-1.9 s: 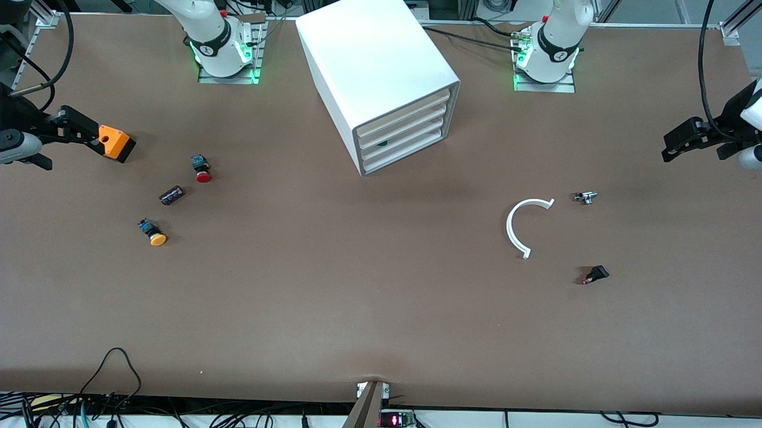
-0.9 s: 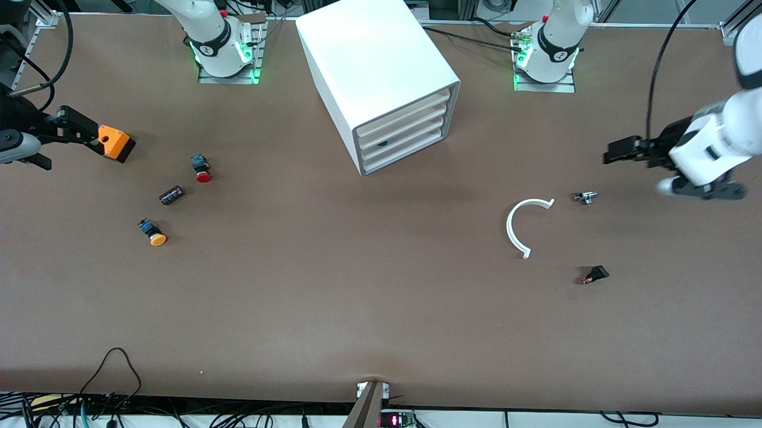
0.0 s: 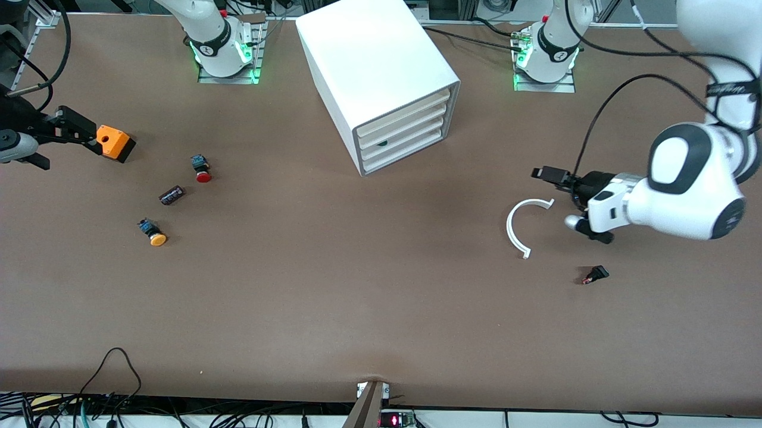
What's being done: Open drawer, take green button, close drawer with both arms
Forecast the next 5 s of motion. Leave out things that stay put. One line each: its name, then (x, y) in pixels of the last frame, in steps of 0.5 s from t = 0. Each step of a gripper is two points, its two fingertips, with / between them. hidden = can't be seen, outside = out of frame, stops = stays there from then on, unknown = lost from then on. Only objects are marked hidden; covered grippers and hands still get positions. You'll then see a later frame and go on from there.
white drawer: (389, 120) (389, 120) (389, 120) (389, 120) (389, 120) (389, 120) (391, 122) (401, 133) (410, 146) (415, 155) (416, 155)
green push button: (385, 136) (385, 136) (385, 136) (385, 136) (385, 136) (385, 136) (386, 137) (396, 148) (405, 161) (411, 170) (411, 171)
robot's left gripper: (534, 173)/(557, 185) (480, 168)/(492, 181) (443, 160)/(450, 173) (413, 149)/(418, 161) (397, 136)/(400, 145) (398, 135)/(398, 137) (399, 135)/(399, 137) (410, 150)/(410, 152) (417, 163)/(418, 164) (425, 173)/(426, 175) (430, 175)/(432, 180)
robot's right gripper: (51, 165)/(99, 152) (51, 165)/(100, 152) (52, 165)/(100, 152) (52, 165)/(101, 152) (53, 165)/(101, 152) (53, 165)/(101, 152) (60, 168)/(108, 154) (77, 176)/(123, 161) (92, 183)/(136, 167) (127, 187)/(169, 168) (213, 184)/(254, 170)

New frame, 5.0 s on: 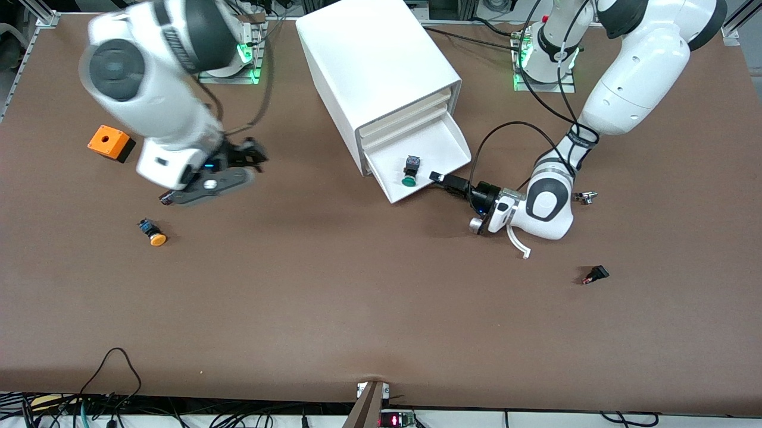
robot's left gripper: (430, 175)/(432, 180) (471, 181)/(477, 186) (531, 181)/(545, 190) (578, 166)/(601, 180) (614, 158)/(645, 172) (647, 148)/(686, 159) (659, 149)/(704, 153) (668, 143)/(717, 146) (662, 148)/(711, 150) (559, 184)/(598, 179) (474, 205)/(502, 190)
robot's right gripper: (216, 184)/(257, 170) (310, 185)/(350, 179) (377, 193)/(413, 193) (398, 175)/(432, 177) (395, 174)/(427, 176) (399, 177)/(415, 178) (397, 183)/(409, 183) (318, 203)/(332, 200) (214, 227)/(227, 222) (189, 245)/(200, 239) (197, 255)/(206, 249)

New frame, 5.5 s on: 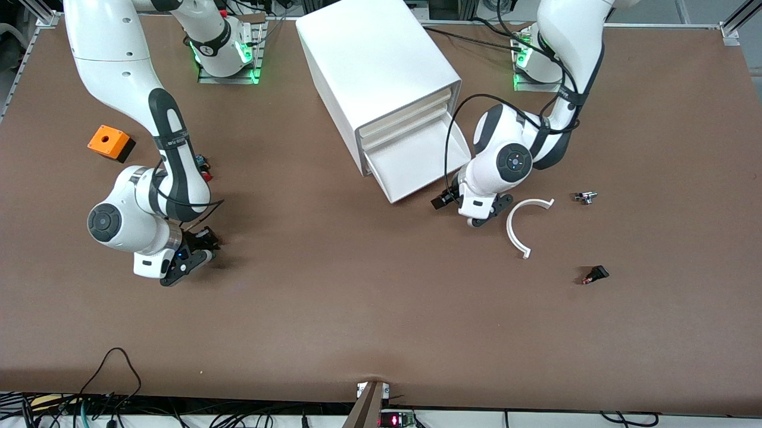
white drawer: (416, 155) (409, 146) (397, 130) (390, 121) stops
robot's left gripper: (436, 201)/(460, 184) (419, 190)/(443, 174) (399, 171)/(424, 157) (386, 157)/(411, 144) (397, 173)/(423, 158) (480, 191)/(511, 178) (565, 183)/(601, 173) (617, 149)/(659, 139) (635, 138)/(680, 127) (650, 152)/(699, 150) (670, 159)/(720, 157)
robot's right gripper: (196, 259)/(214, 247) (181, 261)/(211, 243) (150, 239)/(185, 220) (110, 198)/(150, 178) (88, 171)/(131, 150) (86, 170)/(130, 149) (76, 166)/(121, 146) (75, 166)/(120, 145) (74, 164)/(121, 147) (67, 167)/(115, 150) (67, 171)/(115, 154)

